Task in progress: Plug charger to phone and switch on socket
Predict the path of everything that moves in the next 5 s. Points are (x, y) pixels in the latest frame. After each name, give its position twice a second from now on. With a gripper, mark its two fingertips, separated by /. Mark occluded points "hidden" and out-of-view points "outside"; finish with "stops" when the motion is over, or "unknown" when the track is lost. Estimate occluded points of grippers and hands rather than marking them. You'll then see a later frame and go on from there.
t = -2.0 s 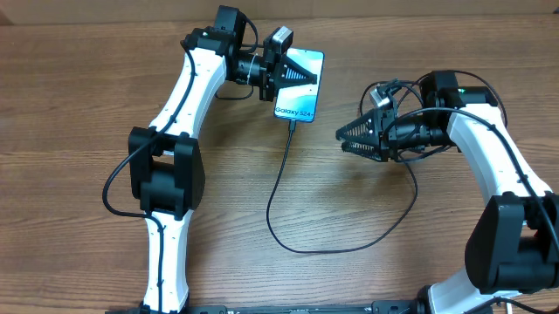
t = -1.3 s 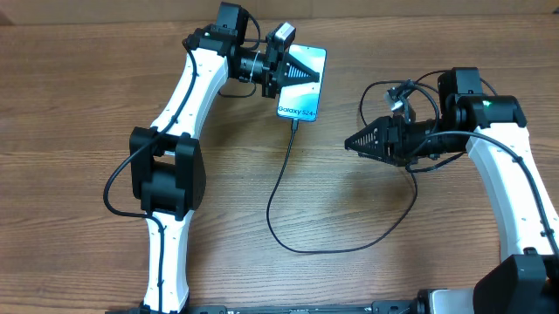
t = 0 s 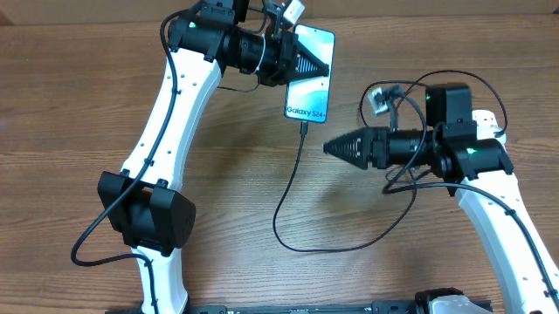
Galaxy smartphone: (310, 74) (314, 67) (318, 57) (320, 54) (319, 52) (319, 51) (315, 54) (313, 56) (324, 65) (328, 76) (324, 82)
robot's left gripper: (323, 70)/(323, 70) (328, 63)/(328, 63) (333, 50)/(333, 50) (335, 49)/(335, 49) (336, 48)/(336, 47) (336, 47)/(336, 47) (334, 50)/(335, 50) (331, 56)/(331, 56) (350, 71)/(350, 71) (345, 71)/(345, 71) (340, 86)/(340, 86)
robot's right gripper: (327, 147)/(337, 145) (326, 138)/(328, 137) (325, 124)/(325, 124) (313, 121)/(314, 122) (314, 116)/(314, 116) (313, 114)/(313, 114) (311, 115)/(311, 115) (310, 118)/(310, 118) (318, 91)/(322, 99) (341, 100)/(338, 100) (333, 108)/(332, 107)

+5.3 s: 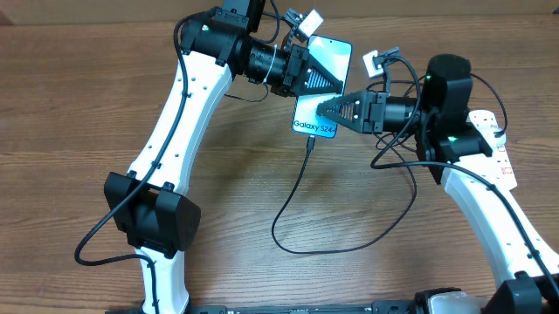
Galaxy smartphone: (321, 86) (327, 97) (333, 108) (334, 119) (315, 131) (295, 144) (293, 142) (291, 140) (287, 140) (289, 147) (282, 153)
black charging cable: (391, 154) (392, 157) (393, 159) (394, 162) (393, 165) (392, 167) stops
robot's left gripper: (338, 86)/(338, 86) (334, 87)/(339, 86) (312, 87)/(340, 82) (257, 84)/(297, 82) (219, 75)/(262, 73) (155, 72)/(194, 57) (150, 72)/(189, 56) stops
robot's right gripper: (320, 109)/(321, 109) (318, 109)/(318, 109) (319, 116)/(319, 116) (338, 132)/(338, 132) (326, 150)/(326, 150) (297, 160)/(297, 160) (294, 158)/(294, 158) (292, 156)/(293, 156) (290, 156)/(290, 156) (291, 163)/(291, 163) (284, 167)/(287, 167)

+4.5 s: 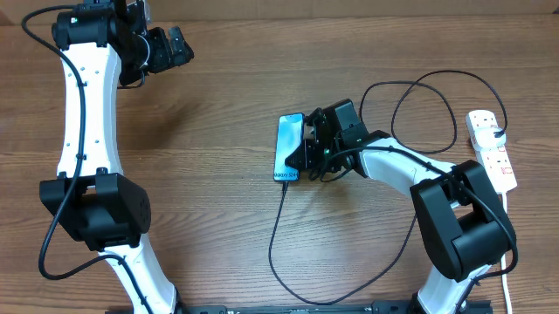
robot's right gripper: (291, 163)/(291, 163) (284, 167)/(287, 167) (281, 167)/(290, 168) (276, 164)/(291, 167) (276, 160)/(294, 164) (272, 156)/(296, 162) (270, 155)/(297, 161) (274, 154)/(296, 159) (278, 149)/(303, 157) (283, 148)/(306, 156) (287, 148)/(308, 157)

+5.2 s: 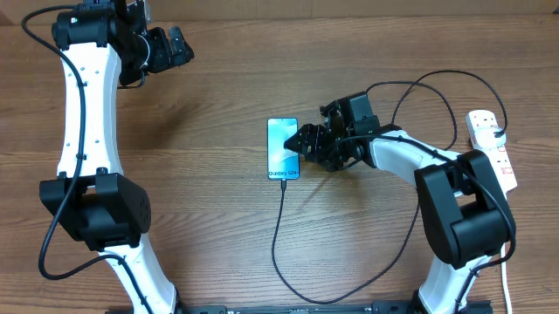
robot's right gripper: (290, 147)/(310, 157) (321, 162)/(321, 162) (356, 133)/(356, 133) (402, 130)/(402, 130) (452, 138)/(452, 138) (494, 147)/(494, 147) (536, 118)/(546, 144) (545, 112)/outside (543, 115)/outside (538, 116)/outside (529, 123)/(551, 161)

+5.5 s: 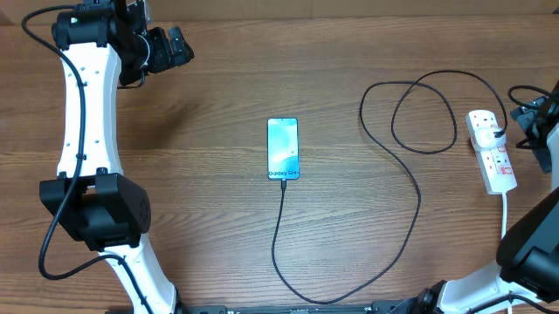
robot's right gripper: (529, 122)/(552, 160) (529, 122)/(552, 160) (531, 122)/(556, 160) (529, 121)/(556, 157) (531, 120)/(557, 156) (531, 121)/outside (533, 142)/(557, 179) (524, 150)/(549, 186) (516, 146)/(542, 181) (512, 148)/(539, 182) (509, 150)/(536, 183)

